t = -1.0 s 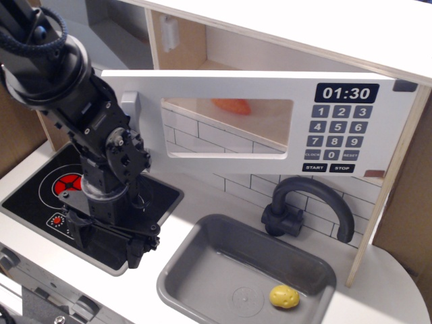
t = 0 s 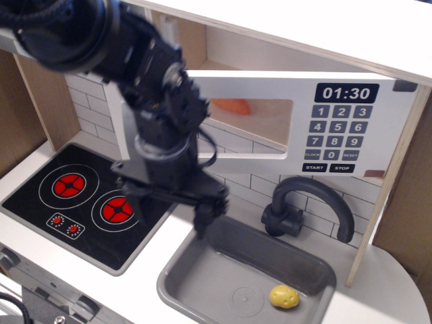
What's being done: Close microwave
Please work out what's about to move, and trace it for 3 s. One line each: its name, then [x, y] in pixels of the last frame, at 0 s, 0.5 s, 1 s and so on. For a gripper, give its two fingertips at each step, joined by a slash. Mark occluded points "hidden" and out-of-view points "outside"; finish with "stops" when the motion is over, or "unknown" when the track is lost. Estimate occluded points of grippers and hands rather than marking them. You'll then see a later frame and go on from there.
white microwave door: [257, 124] [259, 115] [262, 107] [266, 101] [271, 95] [274, 92] [275, 91]
black robot gripper: [144, 224]/[200, 238] [176, 180]/[233, 188] [191, 147]/[245, 152] [183, 132]/[232, 139] [190, 122]/[237, 128] [196, 114]/[241, 118] [198, 115]/[242, 119]

